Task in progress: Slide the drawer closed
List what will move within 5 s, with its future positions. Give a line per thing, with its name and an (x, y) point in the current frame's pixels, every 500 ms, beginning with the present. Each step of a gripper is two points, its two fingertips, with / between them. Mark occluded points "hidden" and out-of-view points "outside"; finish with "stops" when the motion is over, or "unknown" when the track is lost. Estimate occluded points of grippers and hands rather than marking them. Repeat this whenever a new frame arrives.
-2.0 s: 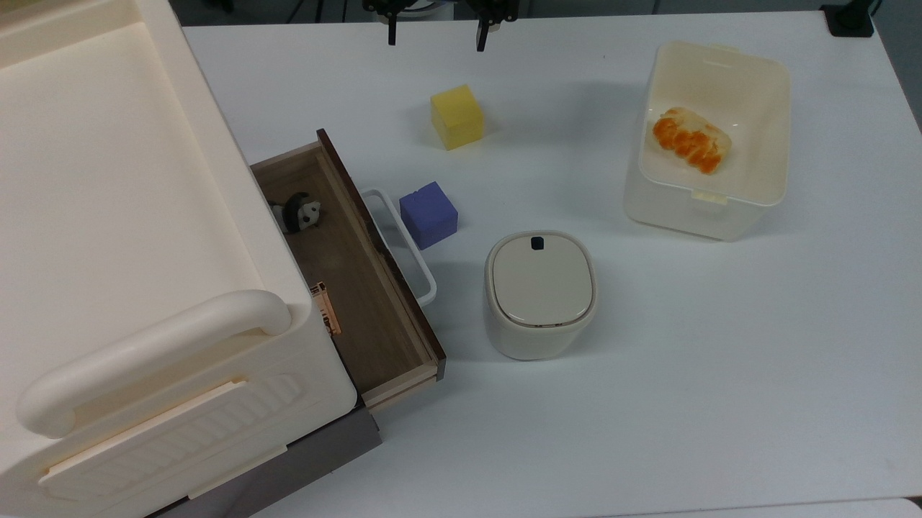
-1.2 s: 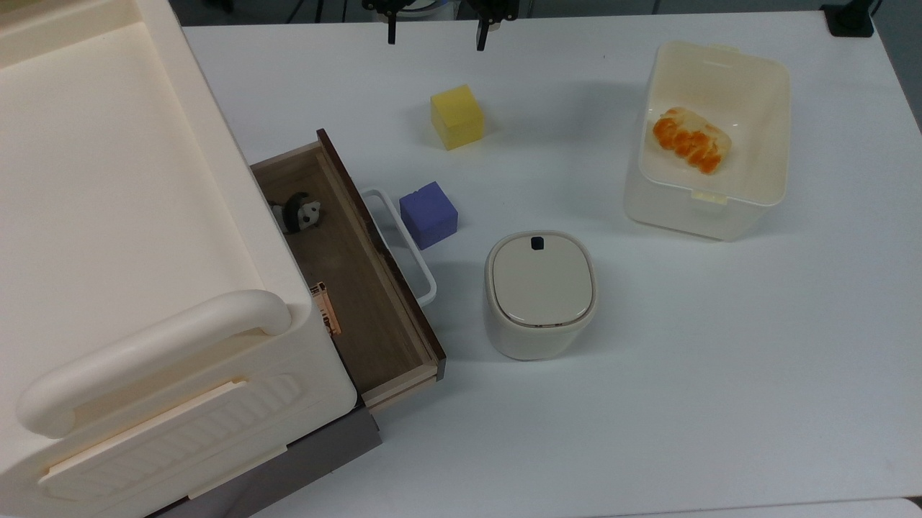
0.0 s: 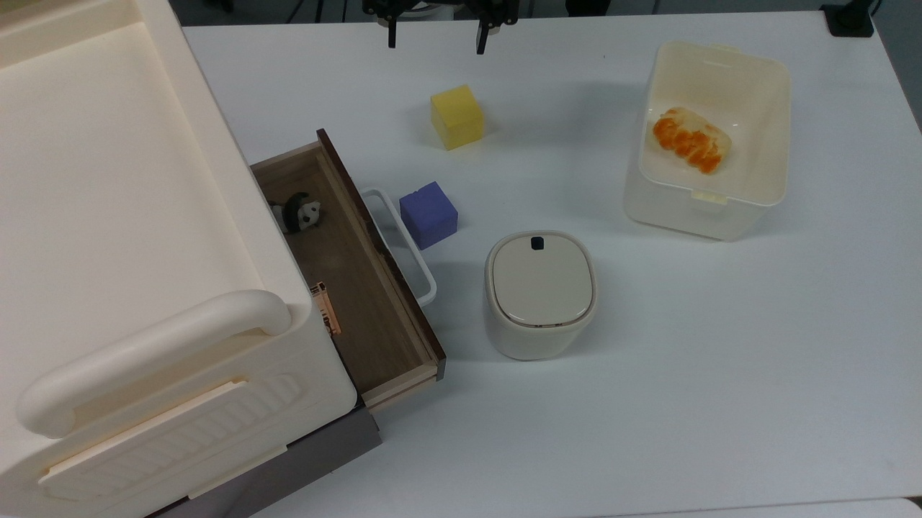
wooden drawer with white handle: (331, 273) (331, 273) (331, 273) (331, 273) (331, 273) (331, 273) (331, 273) (331, 273) (320, 277) (303, 282) (292, 286)
gripper: (397, 44)/(477, 49) (397, 44)/(477, 49) (398, 44)/(479, 49) (400, 46)/(472, 51) (422, 56)/(428, 56) (427, 84)/(427, 84) (440, 144)/(440, 144) (439, 171)/(439, 172) (379, 201)/(380, 202) (374, 203)/(374, 203) (365, 206)/(365, 206)

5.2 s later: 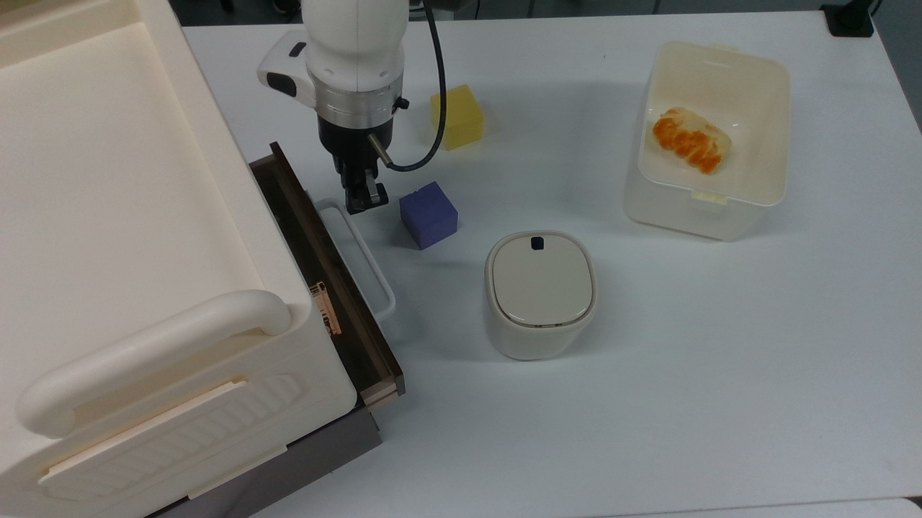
wooden drawer with white handle: (288, 288) (279, 292) (268, 298) (262, 300) (251, 305) stops
gripper: (358, 209)/(358, 209) (349, 211)/(350, 211) (338, 216)/(338, 217) (332, 217)/(332, 217) (318, 216)/(318, 217) (330, 217)/(330, 218) (423, 207)/(424, 209) (452, 188)/(454, 189) (460, 114)/(479, 114) (451, 79)/(495, 73) (435, 54)/(508, 40)

